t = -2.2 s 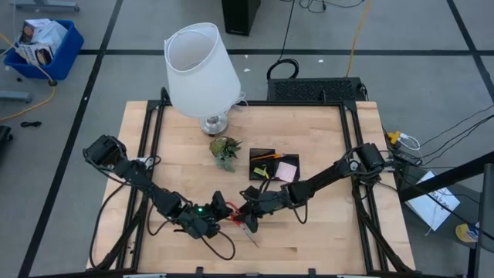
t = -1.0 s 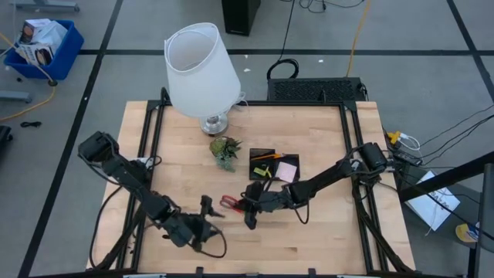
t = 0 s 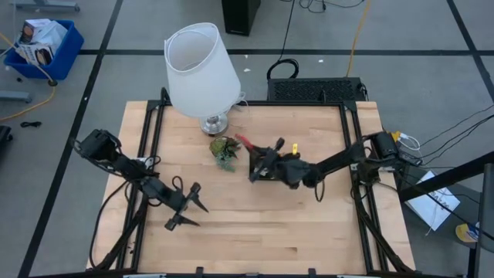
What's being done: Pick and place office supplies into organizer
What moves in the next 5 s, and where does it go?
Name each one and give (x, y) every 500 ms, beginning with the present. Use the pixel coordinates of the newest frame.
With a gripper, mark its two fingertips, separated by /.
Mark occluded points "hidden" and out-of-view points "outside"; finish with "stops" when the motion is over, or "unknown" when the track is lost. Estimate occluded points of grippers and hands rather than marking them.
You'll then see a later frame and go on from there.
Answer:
red-handled scissors: (249, 148) (252, 142) (251, 140) (251, 142) (251, 146) (253, 155) (254, 166) (257, 174) (262, 169) stops
black desk organizer: (274, 166) (273, 165) (273, 164) (273, 164) (273, 164) (272, 168) (269, 174) (267, 179) stops
robot's left gripper: (208, 214)/(200, 227) (207, 199)/(201, 212) (205, 186)/(203, 200) (204, 181)/(203, 195) (203, 181)/(203, 195) (203, 182)/(203, 195) (203, 181)/(203, 195) (205, 178)/(205, 191) (205, 180)/(204, 193) (205, 175)/(204, 189) (197, 166)/(196, 180)
robot's right gripper: (246, 147)/(247, 146) (252, 138)/(253, 137) (251, 136)/(251, 135) (248, 140)/(250, 139) (249, 146)/(250, 144) (246, 150)/(252, 144) (245, 173)/(250, 164) (250, 167)/(255, 158) (257, 169)/(260, 160) (280, 182)/(279, 172) (298, 179)/(296, 169)

